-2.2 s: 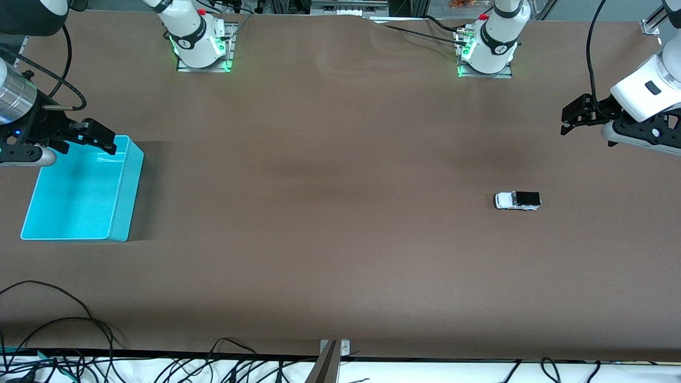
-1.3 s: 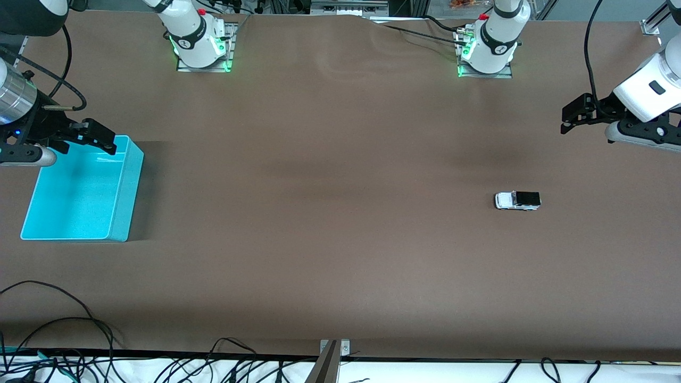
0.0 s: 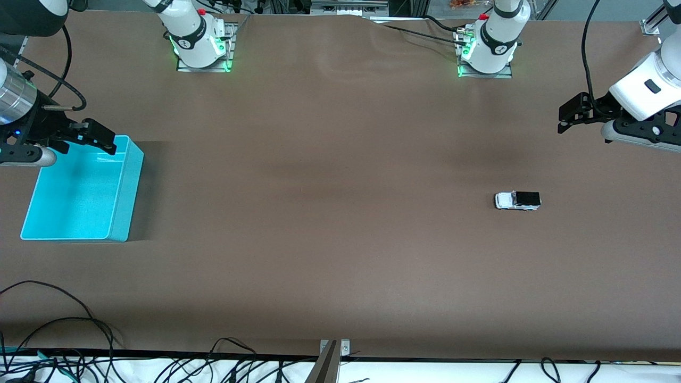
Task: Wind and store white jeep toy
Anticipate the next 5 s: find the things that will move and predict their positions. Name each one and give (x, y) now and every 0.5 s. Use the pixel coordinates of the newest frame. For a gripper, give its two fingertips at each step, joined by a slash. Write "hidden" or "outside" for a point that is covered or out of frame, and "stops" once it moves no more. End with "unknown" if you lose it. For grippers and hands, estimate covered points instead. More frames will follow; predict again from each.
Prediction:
robot's left gripper: (561, 129)/(604, 138) (562, 129)/(605, 138) (565, 134)/(607, 142) (555, 139)/(594, 151) (556, 156)/(584, 179) (549, 181)/(568, 209) (538, 191)/(545, 221) (531, 190)/(533, 219) (523, 186)/(524, 213) (519, 193)/(519, 207) (519, 192)/(519, 207)

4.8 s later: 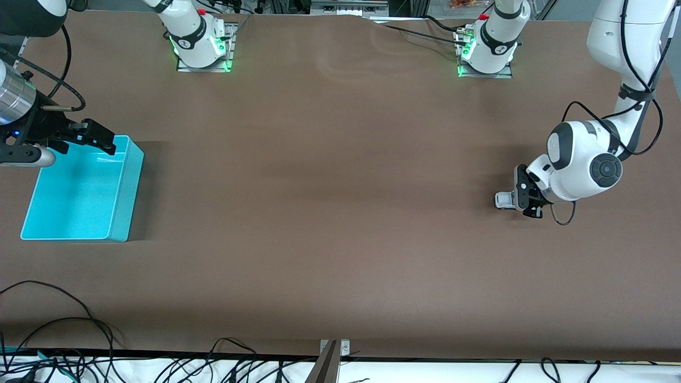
white jeep toy: (517, 200) (533, 198) (559, 196) (584, 194) (599, 193) (593, 193) (561, 190) (492, 186) (423, 181) (348, 178) (265, 173)
robot's left gripper: (518, 193)/(519, 207) (530, 192)/(531, 206) (561, 189)/(562, 203) (586, 187)/(587, 201) (601, 186)/(602, 200) (609, 179)/(610, 204) (613, 166)/(619, 196) (595, 165)/(605, 195) (560, 156)/(577, 184) (528, 133)/(556, 156) (540, 129)/(577, 145)

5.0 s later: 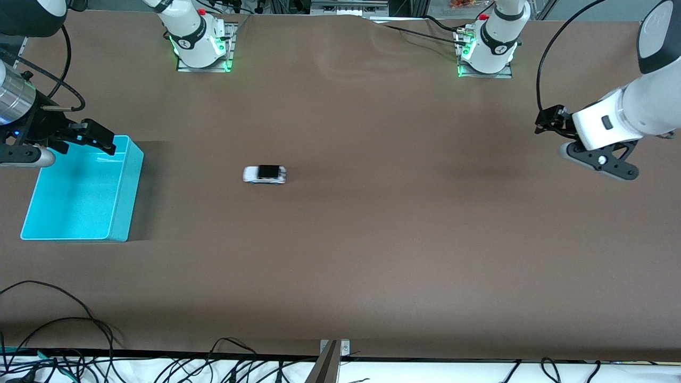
white jeep toy: (265, 173) (196, 171) (159, 171) stops
robot's left gripper: (540, 129)/(577, 145) (566, 140)/(608, 150) (565, 120)/(606, 130) (570, 112)/(612, 121) (574, 115)/(618, 123) (576, 119)/(620, 127) (578, 128)/(622, 136) stops
robot's right gripper: (68, 150)/(111, 151) (68, 150)/(111, 151) (69, 150)/(112, 151) (76, 136)/(118, 135) (81, 144)/(117, 126) (92, 161)/(117, 134) (119, 173)/(133, 144) (135, 176)/(144, 148) (142, 181)/(149, 154) (147, 182)/(154, 157) (154, 177)/(157, 164)

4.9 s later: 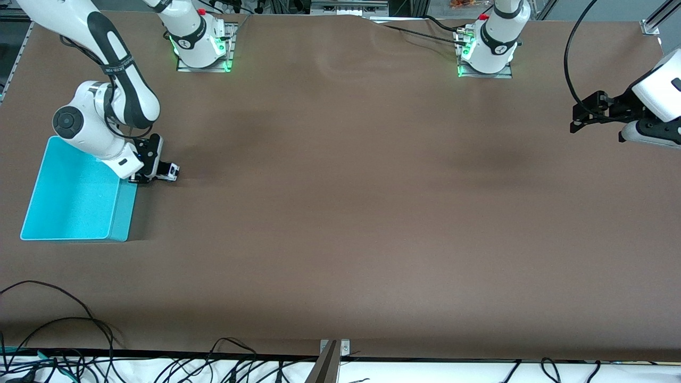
white jeep toy: (159, 171) (162, 171) (162, 173) (135, 171) (108, 169) (86, 163) (89, 161) (95, 165) stops
robot's right gripper: (153, 178)/(157, 163) (157, 178)/(160, 165) (155, 181)/(159, 167) (140, 187)/(144, 172) (107, 184)/(111, 167) (79, 169)/(82, 154) (85, 169)/(87, 154) (95, 173)/(97, 159) (94, 177)/(97, 155) (79, 186)/(82, 157) (55, 183)/(66, 151)

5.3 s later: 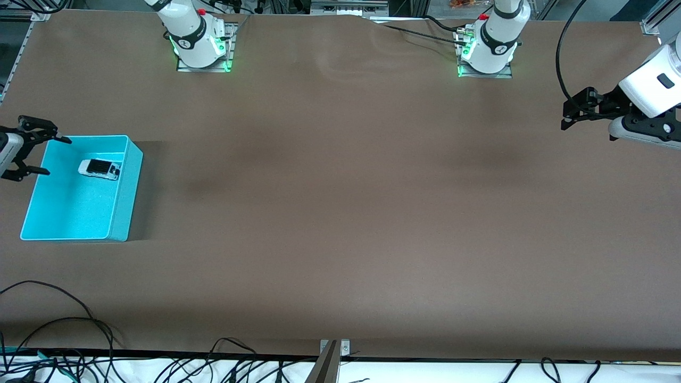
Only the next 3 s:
robot's right gripper: (50, 170)/(70, 142) (47, 168)/(79, 151) (44, 161)/(83, 155) (55, 148)/(95, 151) (60, 125)/(100, 128) (65, 121)/(105, 123) (62, 136)/(103, 138)

